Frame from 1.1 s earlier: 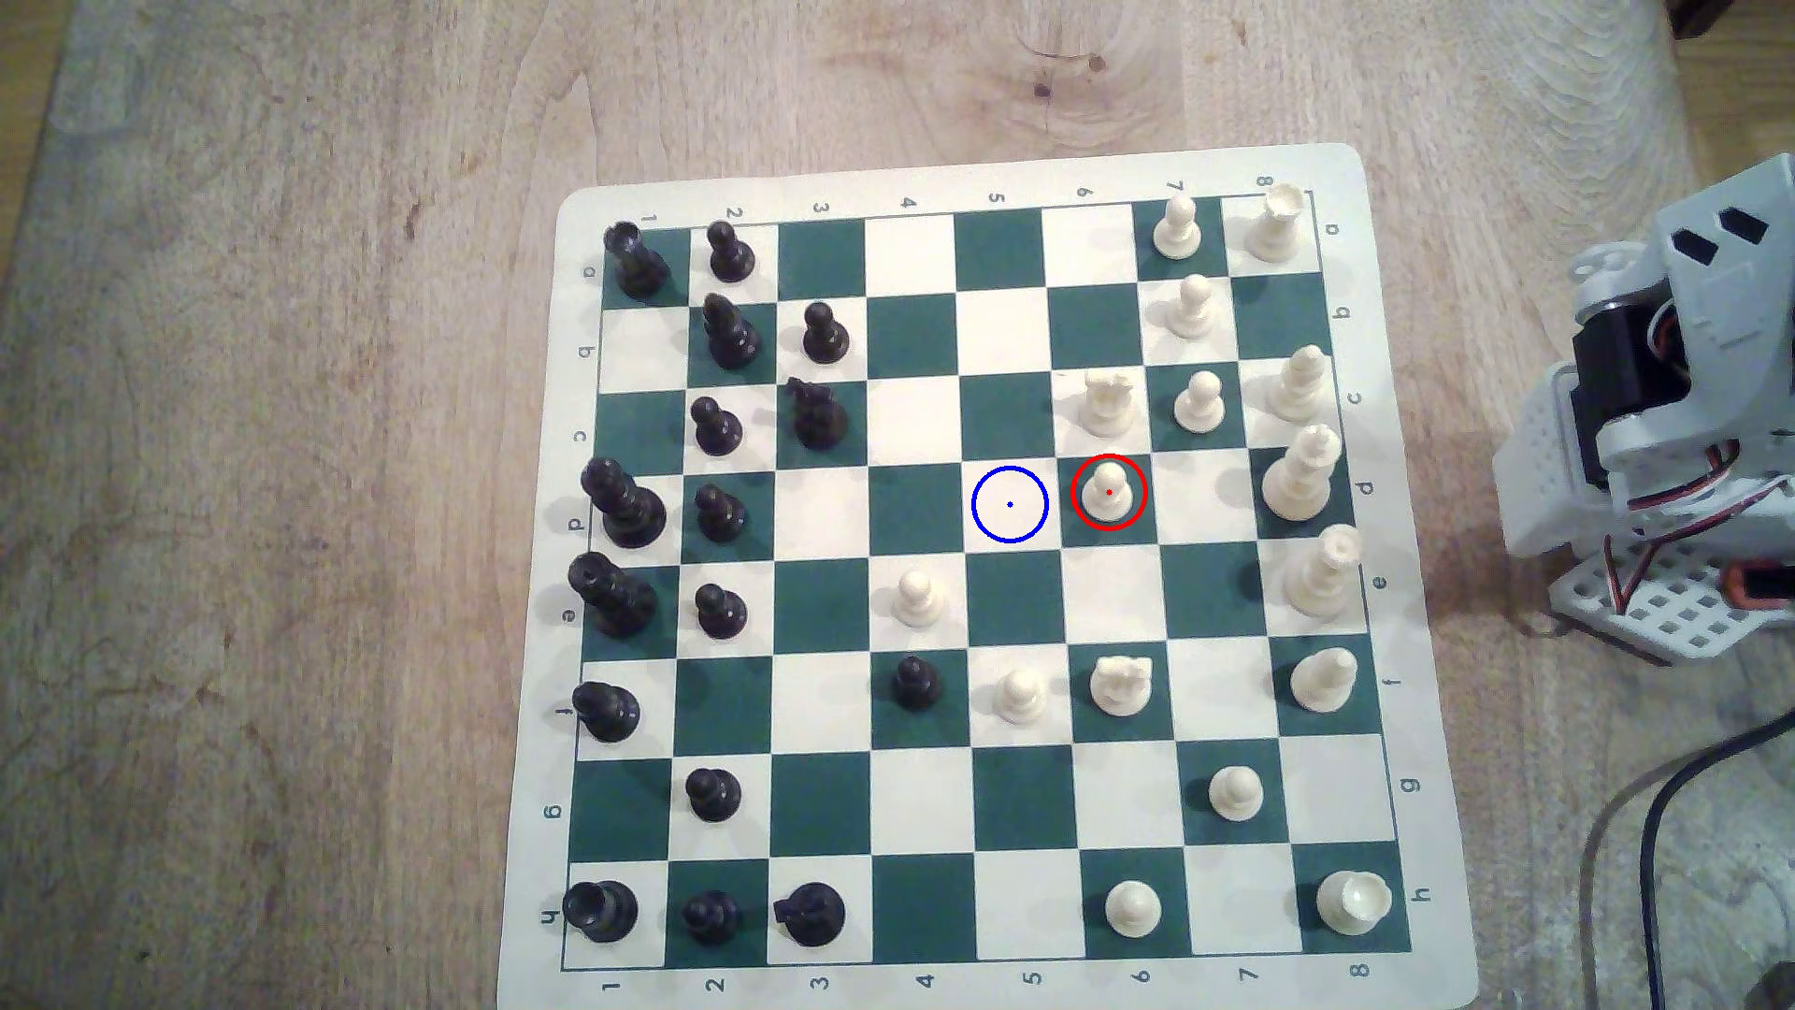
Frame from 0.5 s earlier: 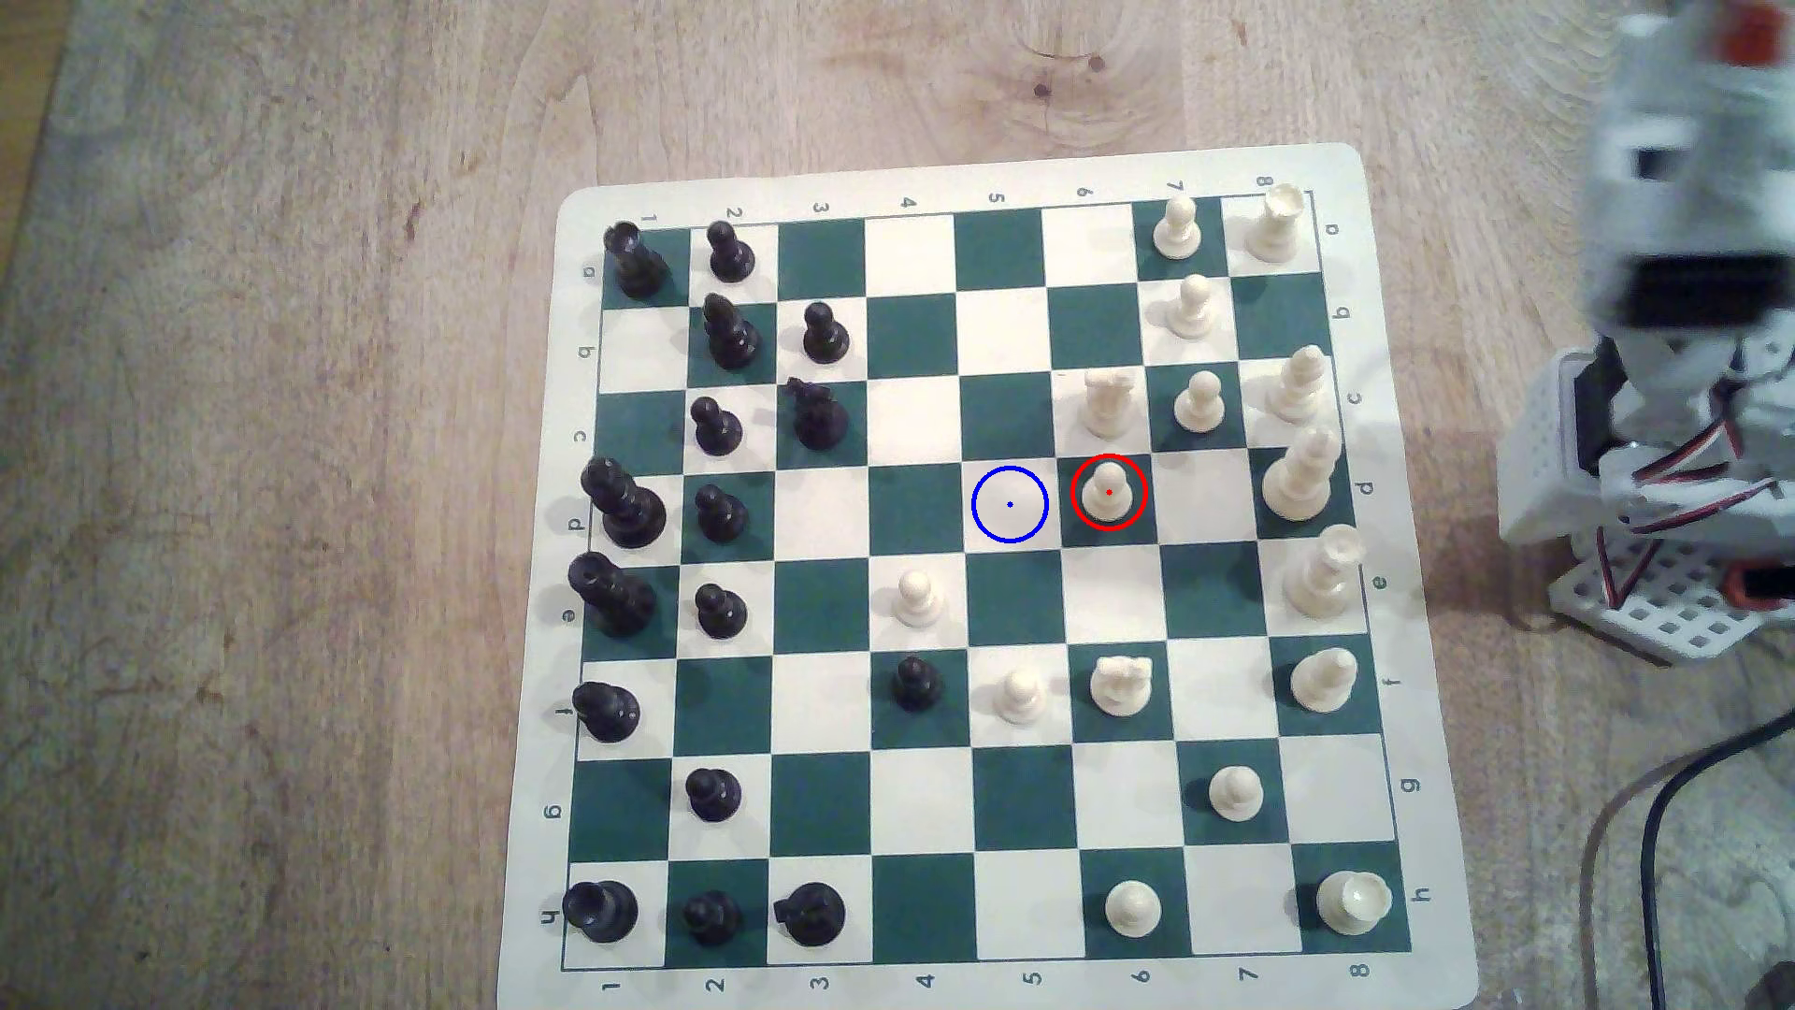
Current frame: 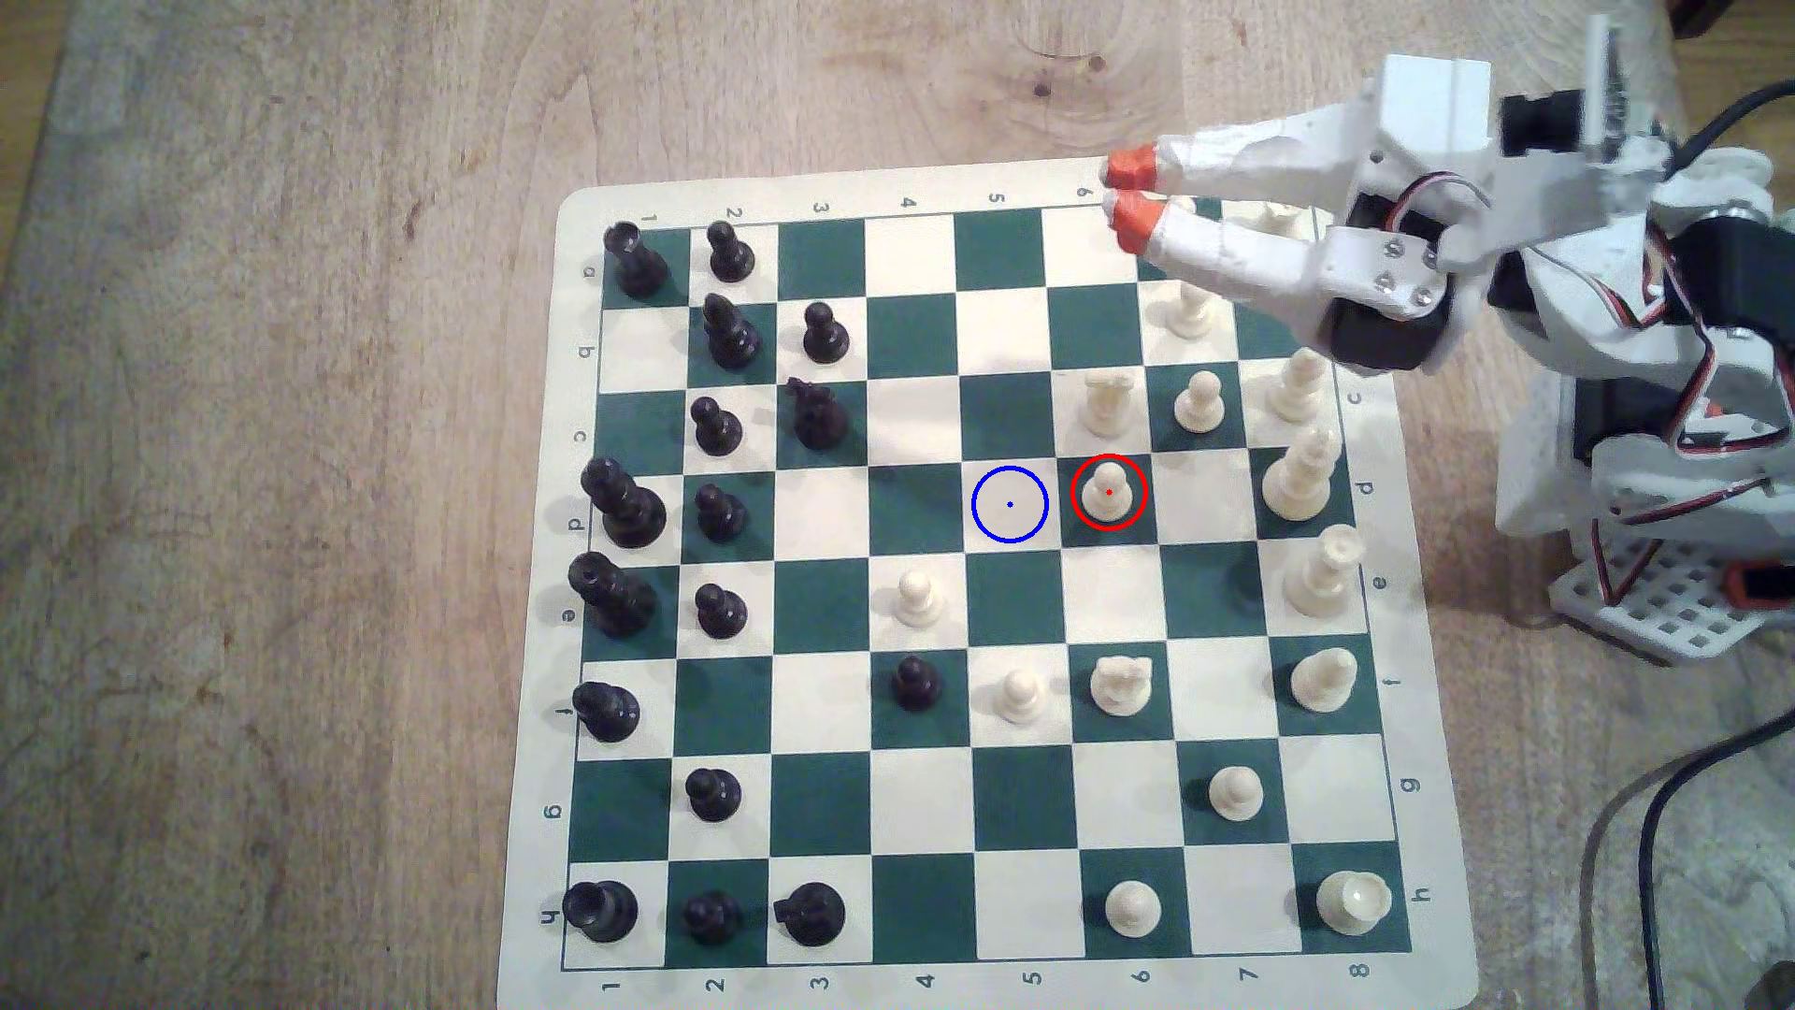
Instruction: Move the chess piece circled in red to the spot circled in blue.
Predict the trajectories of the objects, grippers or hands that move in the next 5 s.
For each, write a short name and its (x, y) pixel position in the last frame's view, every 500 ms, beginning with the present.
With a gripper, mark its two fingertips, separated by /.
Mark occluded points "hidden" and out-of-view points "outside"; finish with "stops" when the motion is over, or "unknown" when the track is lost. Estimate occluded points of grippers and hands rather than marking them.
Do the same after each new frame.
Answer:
gripper: (1103, 237)/(1104, 229) (1127, 372)/(1128, 372) (1161, 438)/(1161, 437) (1131, 460)/(1135, 427) (1109, 491)/(1110, 460) (1110, 506)/(1109, 469) (1110, 505)/(1110, 469) (1104, 510)/(1104, 484) (1128, 523)/(1127, 507) (1127, 502)/(1126, 485) (1044, 531)/(1043, 515)

